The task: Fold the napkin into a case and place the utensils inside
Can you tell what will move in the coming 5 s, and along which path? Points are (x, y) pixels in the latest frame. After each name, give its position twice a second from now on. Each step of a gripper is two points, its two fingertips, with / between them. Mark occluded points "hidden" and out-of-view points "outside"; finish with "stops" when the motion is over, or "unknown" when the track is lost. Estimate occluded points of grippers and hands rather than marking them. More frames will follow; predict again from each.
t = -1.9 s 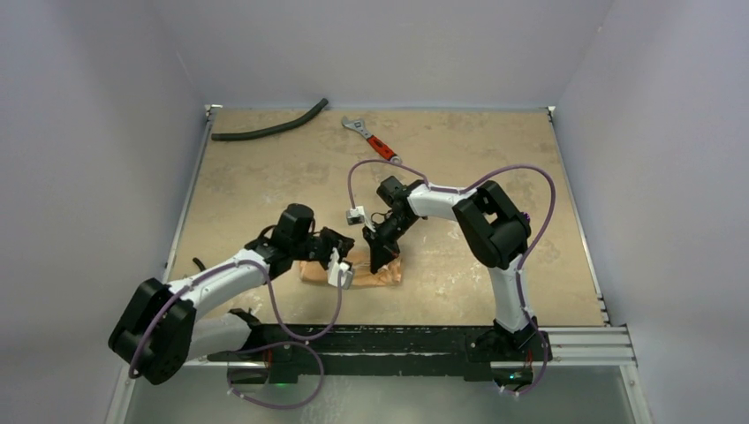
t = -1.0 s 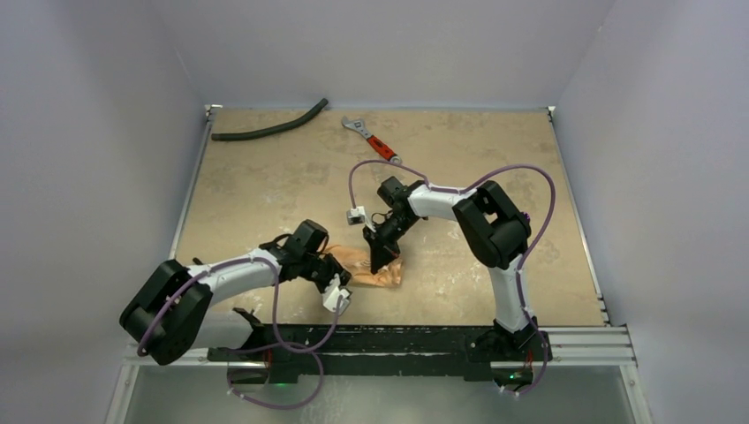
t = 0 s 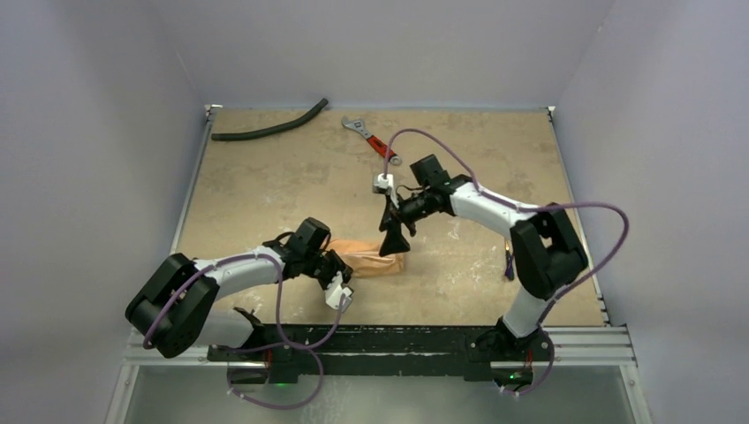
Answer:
robot's left gripper: (353, 271)/(352, 273) (353, 271)/(352, 272) (353, 271)/(352, 272) (353, 269)/(352, 272) (344, 247)/(343, 252) (331, 251)/(330, 255) (313, 242)/(312, 248) (300, 187)/(308, 200) (291, 158)/(314, 179) (296, 186)/(315, 201) (309, 216)/(318, 224)
robot's right gripper: (379, 253)/(379, 231) (382, 256)/(382, 251) (371, 277)/(371, 277) (373, 269)/(373, 269) (372, 264)/(372, 264) (371, 260)/(371, 260) (354, 258)/(354, 254) (336, 221)/(351, 191) (349, 188)/(370, 166) (324, 233)/(335, 214) (319, 261)/(326, 247)

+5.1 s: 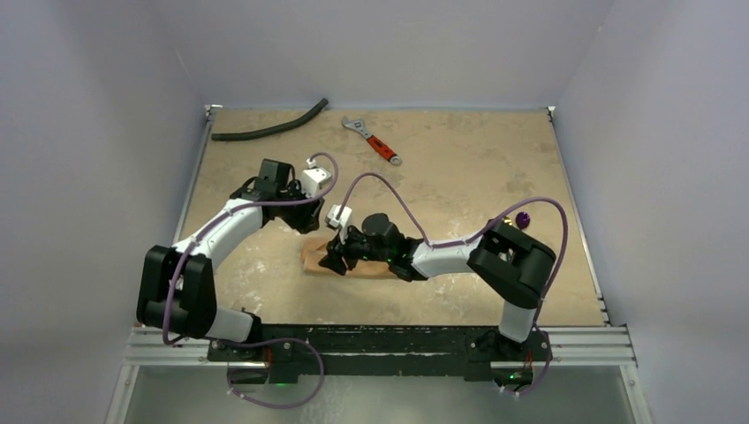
robot's left gripper: (310, 219)/(319, 226) (313, 229)/(321, 236) (316, 233)/(323, 240) (315, 236)/(322, 243) (315, 238)/(320, 243) (317, 240)/(318, 241) (314, 237)/(318, 242) (321, 227)/(325, 232) (323, 234)/(327, 239) stops
robot's right gripper: (319, 262)/(325, 248) (315, 260)/(323, 246) (316, 257)/(320, 248) (316, 255)/(322, 245) (320, 257)/(323, 251) (322, 255)/(322, 255) (325, 255)/(325, 255) (329, 250)/(329, 250) stops

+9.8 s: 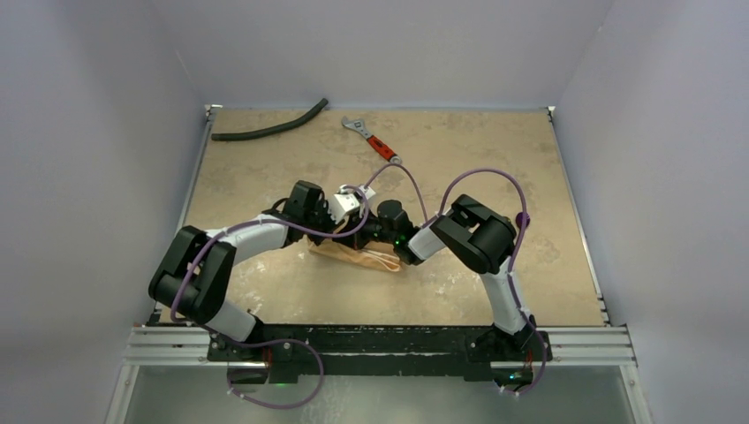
robot's left gripper: (328, 228)/(332, 233) (328, 229)/(328, 229) (329, 228)/(330, 229) (326, 219)/(331, 227) (322, 225)/(326, 233) (323, 227)/(323, 228) (317, 226)/(317, 227) (324, 233)/(324, 234) (323, 234)/(324, 235) (324, 237)/(324, 238) (324, 243)/(325, 244)

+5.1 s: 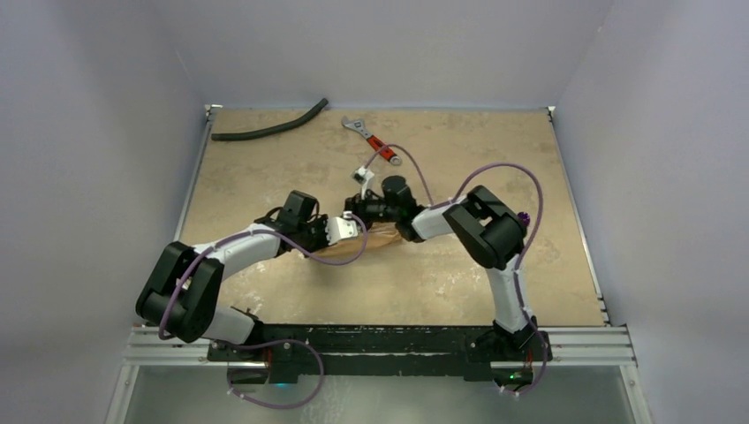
robot's left gripper: (324, 243)/(324, 244) (324, 243)/(324, 244) (324, 243)/(324, 244) (324, 242)/(324, 243) (324, 244)/(325, 245) (323, 245)/(323, 249) (330, 230)/(331, 236) (306, 240)/(305, 254) (303, 249)/(299, 268) (309, 250)/(302, 268) (315, 247)/(311, 255)
robot's right gripper: (330, 230)/(342, 220) (376, 215)/(394, 202) (393, 235)/(403, 231) (391, 215)/(391, 215) (383, 206)/(383, 206) stops

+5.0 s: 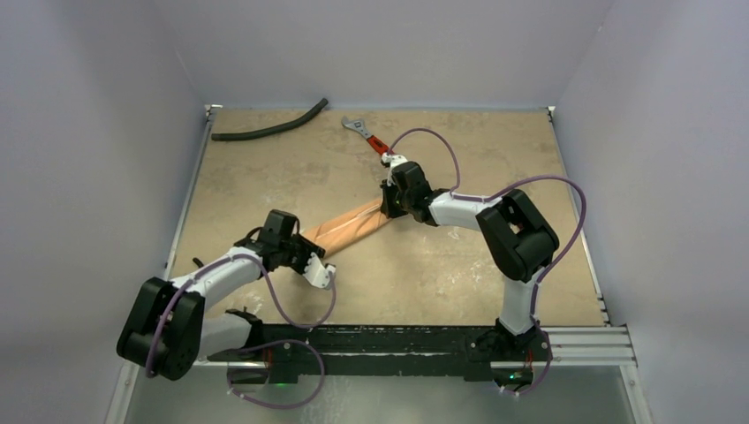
orange cloth napkin: (345, 230) (350, 228) (358, 227) (370, 231) (366, 232) (356, 232) (355, 232) (355, 230) stops
robot's left gripper: (315, 246)/(311, 254) (316, 250)/(315, 251) (332, 233)/(332, 234) (346, 206)/(346, 207) (328, 224)/(329, 223) (311, 235)/(314, 235) (274, 222)/(294, 225) (324, 221)/(330, 226) (318, 233)/(324, 240) (314, 184)/(330, 201) (298, 172)/(319, 187)
robot's right gripper: (382, 209)/(382, 209) (380, 211)/(388, 208) (354, 189)/(369, 179) (377, 220)/(384, 215) (396, 214)/(410, 209) (366, 196)/(371, 193) (361, 212)/(363, 211) (361, 214)/(363, 213) (387, 172)/(410, 170) (485, 187)/(510, 206) (492, 207)/(514, 225)

